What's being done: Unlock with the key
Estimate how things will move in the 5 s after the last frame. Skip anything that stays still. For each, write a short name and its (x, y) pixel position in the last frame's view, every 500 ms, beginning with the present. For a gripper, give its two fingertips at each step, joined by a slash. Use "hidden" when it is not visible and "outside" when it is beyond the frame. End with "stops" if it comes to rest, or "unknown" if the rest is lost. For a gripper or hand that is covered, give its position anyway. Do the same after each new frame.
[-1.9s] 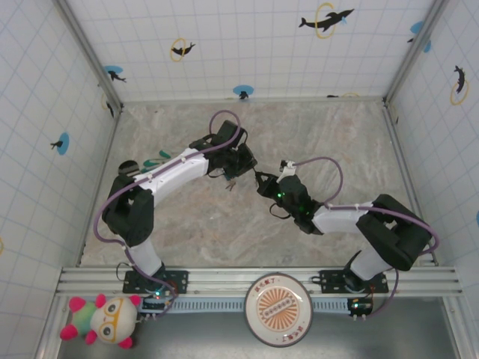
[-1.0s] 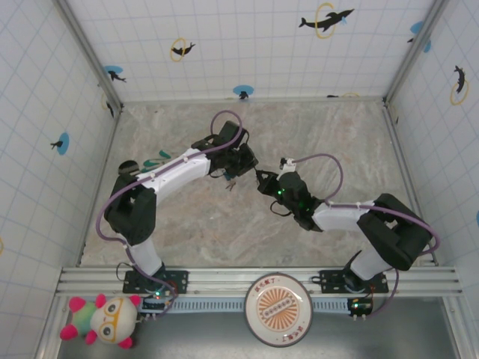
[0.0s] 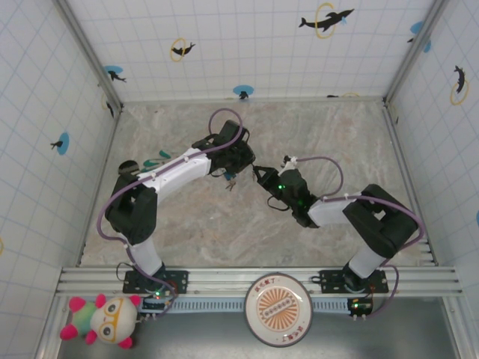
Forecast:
robot's right gripper: (256, 167)/(257, 167) (258, 168)/(258, 168) (258, 166)/(258, 166) (257, 162)/(257, 162) (257, 164)/(257, 164) (265, 174)/(268, 175) (263, 172)/(267, 173) (260, 171)/(263, 172) (259, 169)/(259, 169) (260, 164)/(260, 164) (258, 161)/(258, 161)

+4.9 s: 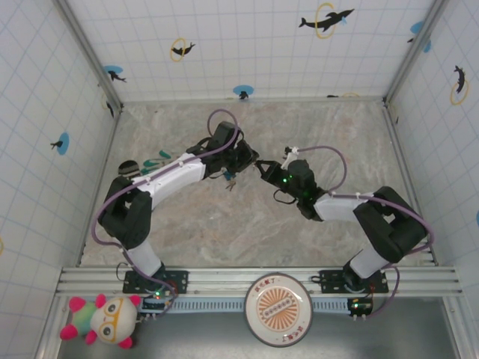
black padlock: (252, 155) (253, 155) (253, 155) (255, 157) (256, 158) (257, 157) (260, 159) (263, 161) (264, 166) (262, 169) (266, 166)
silver keys on a ring: (255, 165) (256, 165) (257, 166) (257, 168) (258, 168) (260, 168) (264, 170) (268, 172) (270, 176) (270, 179) (273, 177)
robot's right gripper: (259, 162)/(259, 162) (258, 156)/(258, 156) (267, 165)/(270, 167) (266, 170)/(275, 171) (254, 165)/(263, 165) (257, 162)/(263, 162) (257, 161)/(259, 161) (263, 167)/(265, 167) (265, 168)/(267, 167) (263, 173)/(265, 172) (266, 172)/(267, 171)

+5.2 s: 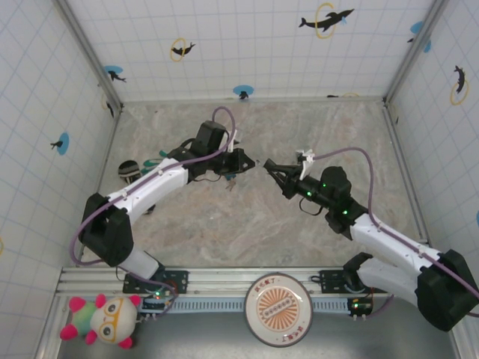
black padlock: (268, 165) (267, 171) (264, 174) (261, 172) (266, 173) stops
robot's left gripper: (252, 166)/(254, 166) (240, 166)/(246, 164) (240, 164)/(247, 162) (240, 166)/(247, 163) (240, 166)/(247, 163) (241, 167)/(247, 163) (240, 167)/(247, 163) (221, 172)/(242, 162) (178, 151)/(205, 143) (132, 159)/(158, 150) (135, 168)/(160, 161)
robot's right gripper: (269, 169)/(271, 168) (272, 169)/(274, 169) (265, 180)/(267, 180) (262, 173)/(263, 174) (266, 174)/(268, 175) (270, 175)/(274, 178) (284, 171)/(290, 174) (297, 165)/(321, 172) (336, 151)/(365, 162) (358, 159)/(387, 171) (361, 167)/(387, 180)

